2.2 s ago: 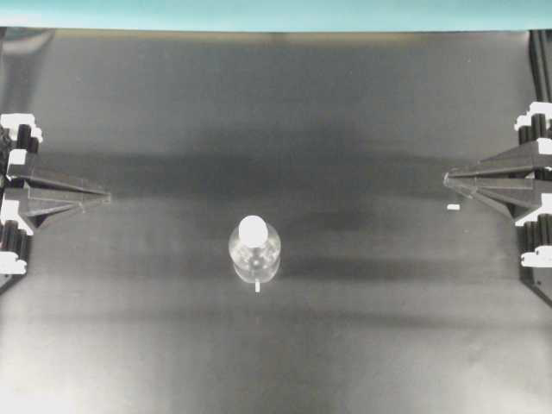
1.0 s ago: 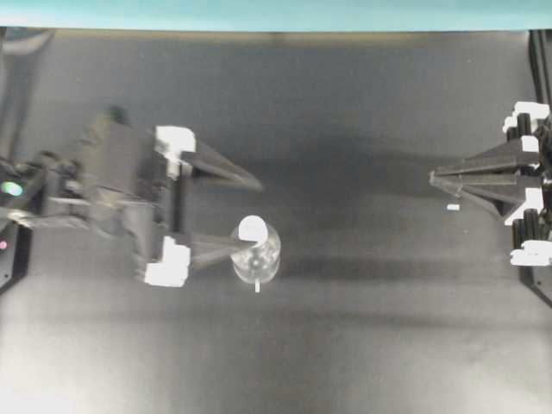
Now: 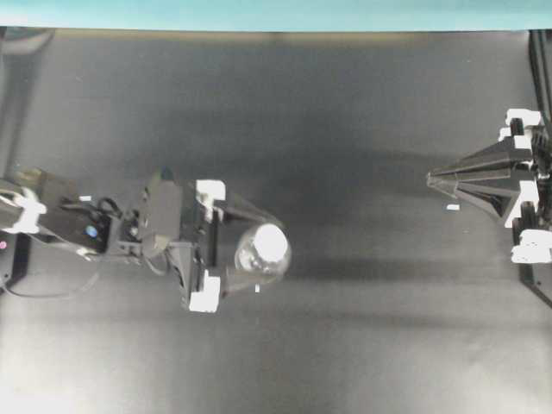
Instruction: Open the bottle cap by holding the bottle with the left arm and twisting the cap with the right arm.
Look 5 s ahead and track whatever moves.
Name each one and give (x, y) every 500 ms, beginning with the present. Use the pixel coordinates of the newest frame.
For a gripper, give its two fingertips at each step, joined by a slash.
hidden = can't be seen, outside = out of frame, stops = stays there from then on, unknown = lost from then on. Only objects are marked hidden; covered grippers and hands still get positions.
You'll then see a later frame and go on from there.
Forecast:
clear plastic bottle: (264, 252) (262, 255) (253, 255) (251, 254) (251, 255) stops
white bottle cap: (271, 242) (268, 247) (252, 241) (249, 236) (249, 237) stops
robot's left gripper: (286, 224)/(282, 280) (287, 233)/(283, 290) (277, 239)/(274, 293) (276, 245)/(274, 290) (276, 247)/(273, 292) stops
robot's right gripper: (438, 182)/(437, 174) (438, 179)/(437, 172) (437, 179)/(437, 172) (425, 196)/(425, 189) (384, 222)/(386, 214) (298, 254)/(332, 204) (231, 250)/(283, 214) (230, 254)/(277, 221) (240, 250)/(266, 230) (251, 257)/(262, 227) (263, 258)/(257, 227)

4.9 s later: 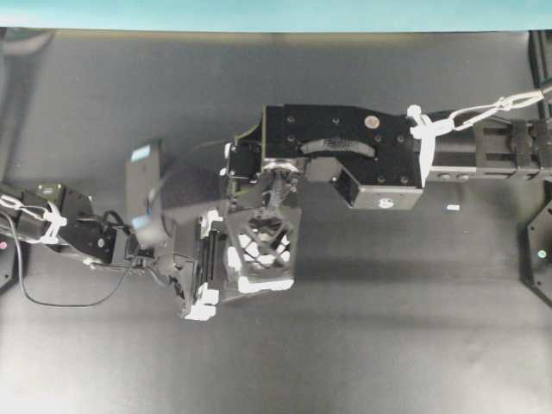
robot's right gripper: (262, 259)/(258, 226) (269, 258)/(253, 229) (264, 260)/(249, 231) (268, 263)/(247, 202) (221, 241)/(255, 186) (227, 277)/(278, 235) (225, 271)/(275, 230) (226, 263)/(273, 226) (238, 257)/(260, 234) (252, 259)/(254, 227) (267, 255)/(252, 227)

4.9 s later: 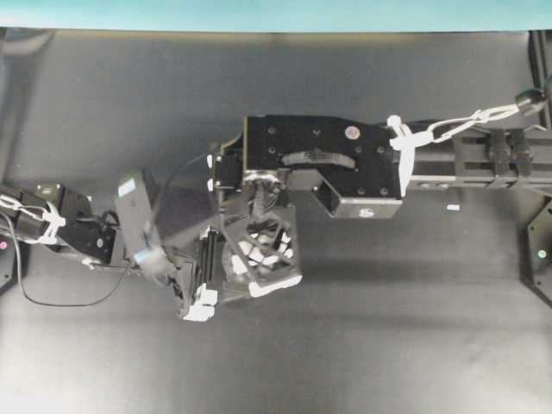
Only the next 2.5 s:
white bottle cap: (244, 242) (249, 244) (250, 244) (250, 244) (253, 244) (257, 244)
robot's right gripper: (259, 258)/(249, 228) (273, 252)/(256, 225) (273, 253)/(258, 225) (270, 268)/(248, 211) (293, 296)/(275, 229) (353, 287)/(346, 221)

